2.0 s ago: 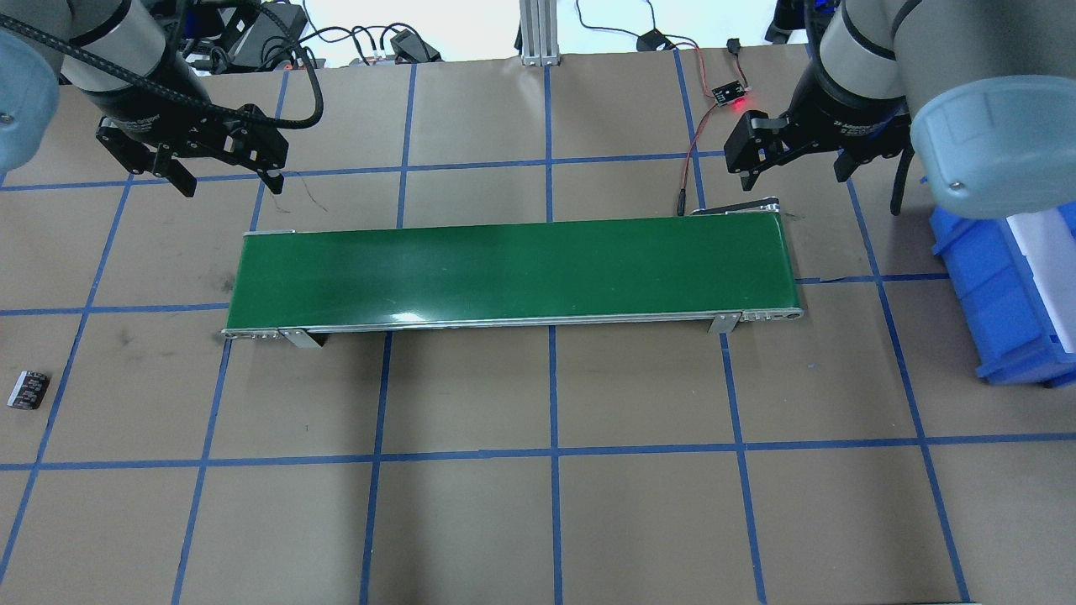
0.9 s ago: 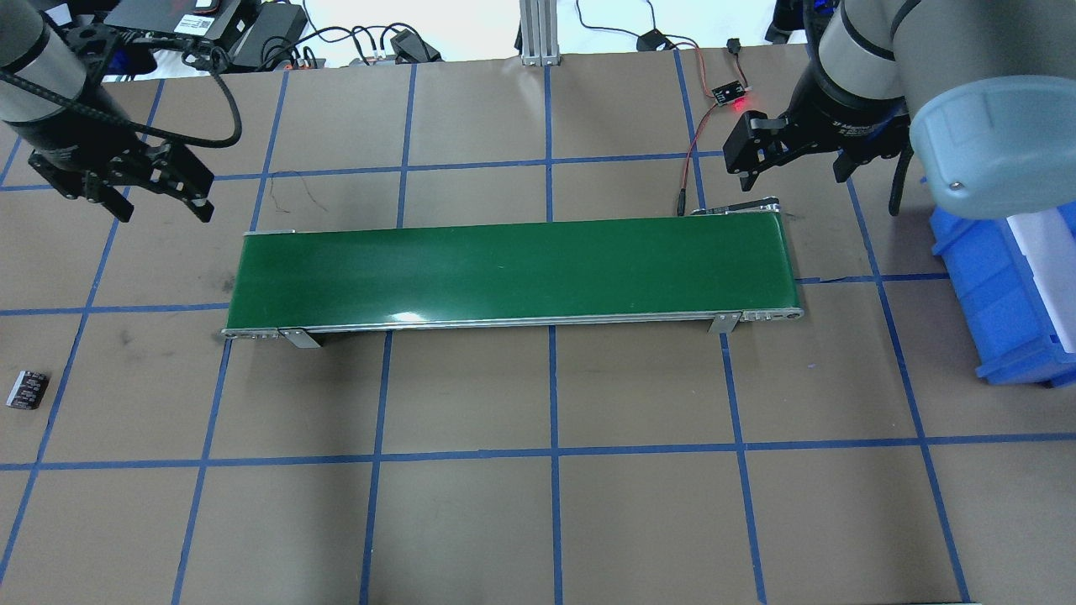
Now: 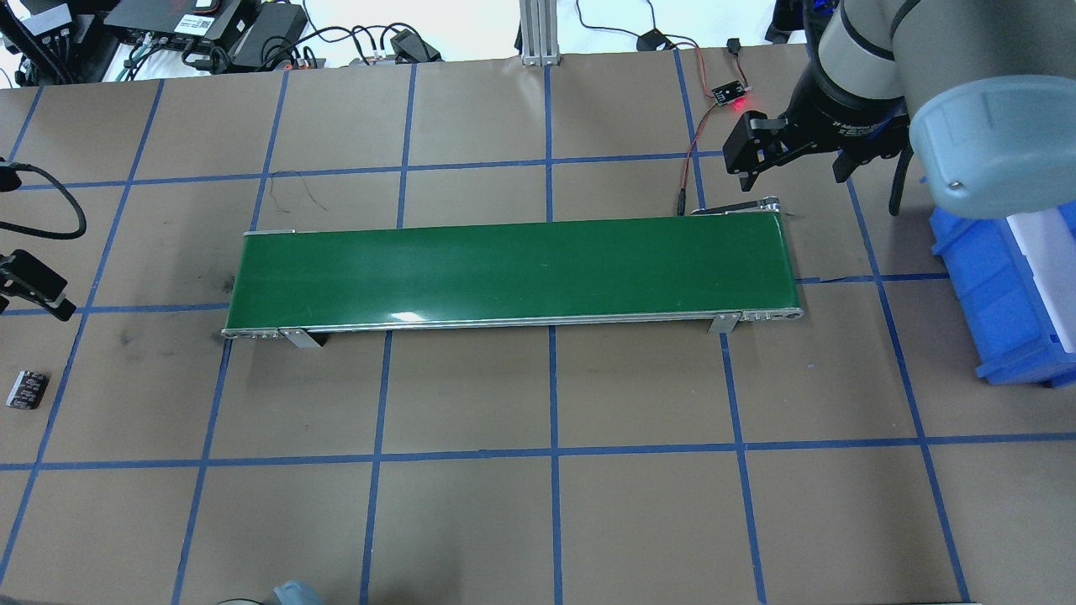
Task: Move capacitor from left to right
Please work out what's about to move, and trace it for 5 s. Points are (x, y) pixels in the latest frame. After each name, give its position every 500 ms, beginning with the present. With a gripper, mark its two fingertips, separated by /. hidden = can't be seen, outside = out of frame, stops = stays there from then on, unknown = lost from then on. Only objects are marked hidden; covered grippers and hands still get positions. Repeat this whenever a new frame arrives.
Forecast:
robot's left gripper: (3, 312)/(66, 316) outside/(26, 347) outside/(21, 354) outside/(32, 375) outside/(37, 398) outside/(34, 399) outside/(39, 402) outside/(37, 405) (8, 409)/(29, 409) outside/(15, 410) outside/(5, 369)

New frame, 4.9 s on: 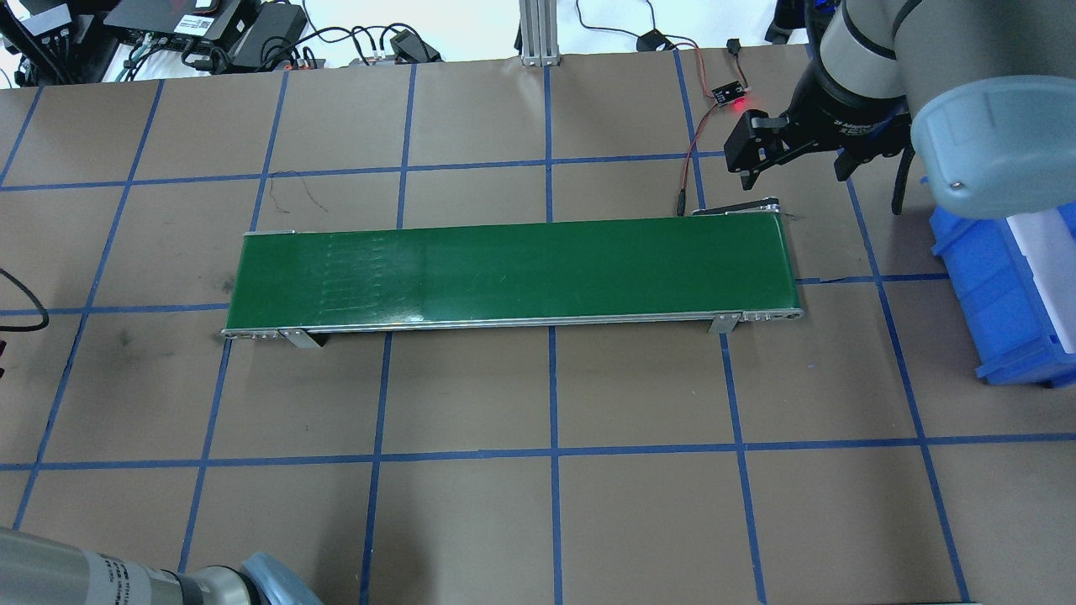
dark cylindrical capacitor: hidden hidden (165, 284) (225, 275) (250, 269) (276, 263) (282, 263) (285, 264) (300, 269) (334, 267) (357, 266)
robot's left gripper: outside (53, 329)/(78, 328) (151, 315)/(176, 313) (209, 308)/(234, 305) (246, 293)/(269, 291) (264, 291)/(287, 290) (269, 287)/(292, 287) (270, 286)/(292, 286) (249, 269)/(302, 269) (201, 210)/(270, 209) (178, 196)/(251, 195)
robot's right gripper: (748, 181)/(834, 173) (748, 180)/(835, 173) (750, 181)/(836, 172) (750, 181)/(836, 172) (750, 181)/(836, 172) (750, 181)/(836, 173) (750, 181)/(837, 173) (750, 181)/(837, 173) (750, 182)/(836, 173) (749, 183)/(835, 173) (743, 202)/(825, 191)

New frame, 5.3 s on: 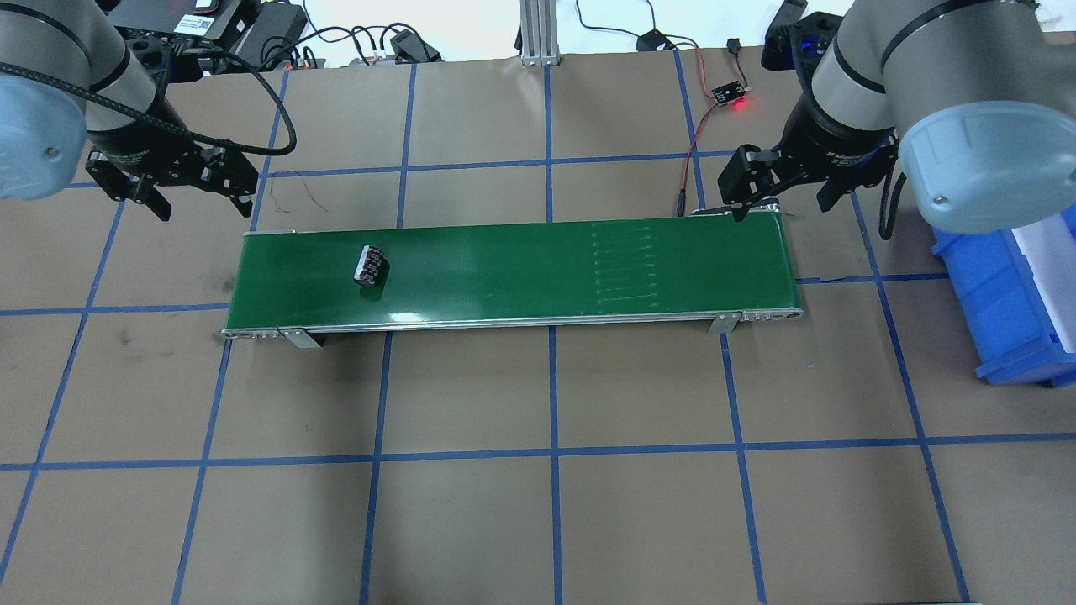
dark cylindrical capacitor: (370, 266) (395, 266) (422, 264) (449, 263) (475, 262) (501, 261) (525, 260) (549, 258) (576, 257) (602, 255) (629, 255)
robot's left gripper: (171, 215)/(246, 211) (186, 230)/(264, 224) (243, 229)/(317, 223) (241, 227)/(316, 221) (237, 226)/(313, 220) (234, 225)/(311, 220) (232, 225)/(309, 221) (232, 225)/(309, 221) (230, 224)/(307, 220) (224, 222)/(303, 219) (218, 222)/(297, 220)
robot's right gripper: (738, 214)/(817, 206) (723, 232)/(797, 229) (689, 240)/(753, 246) (693, 236)/(753, 246) (704, 235)/(765, 251) (706, 242)/(766, 257) (700, 231)/(761, 243) (695, 234)/(756, 244) stops

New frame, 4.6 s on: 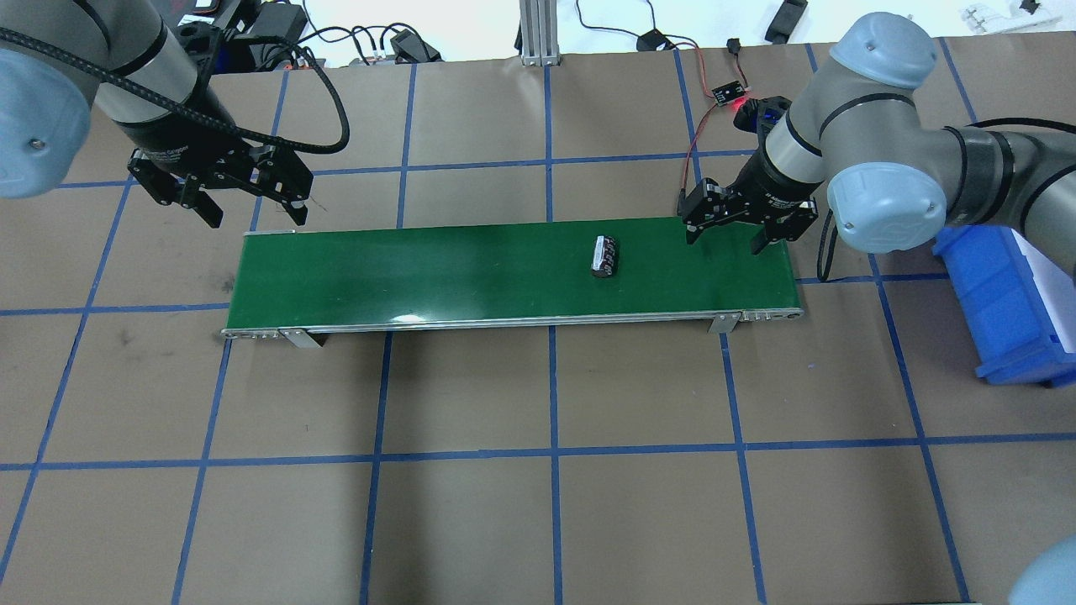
dark cylindrical capacitor: (605, 255) (632, 255) (658, 254) (683, 252) (708, 252) (721, 250) (750, 242) (846, 222) (950, 210) hidden hidden
robot's left gripper: (223, 222)/(301, 219) (218, 222)/(297, 220) (217, 222)/(297, 220) (213, 222)/(293, 220) (206, 221)/(287, 220) (196, 221)/(279, 222) stops
robot's right gripper: (691, 238)/(751, 248) (691, 238)/(750, 249) (690, 238)/(749, 249) (689, 244)/(744, 254) (687, 246)/(740, 256) (696, 250)/(729, 255) (711, 243)/(733, 246) (787, 208)/(812, 207) (938, 217)/(966, 212) (1072, 253)/outside outside

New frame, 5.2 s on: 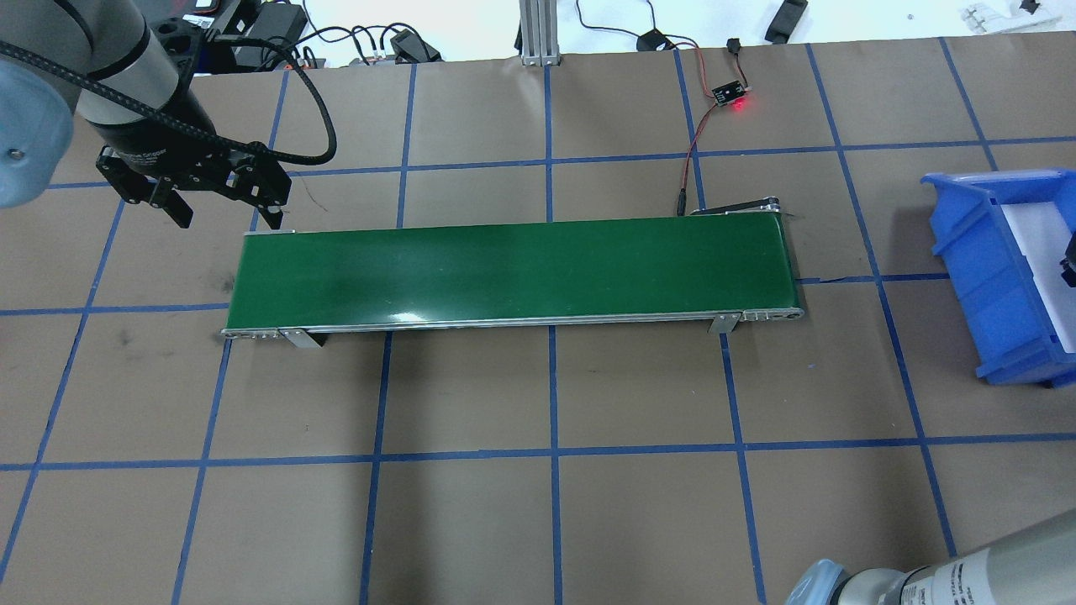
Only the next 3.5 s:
robot's right gripper: (1074, 279)/outside (1043, 284)/(1065, 281) (1033, 274)/(1055, 271) (1036, 253)/outside outside outside (992, 159)/outside (835, 157)/(924, 156)

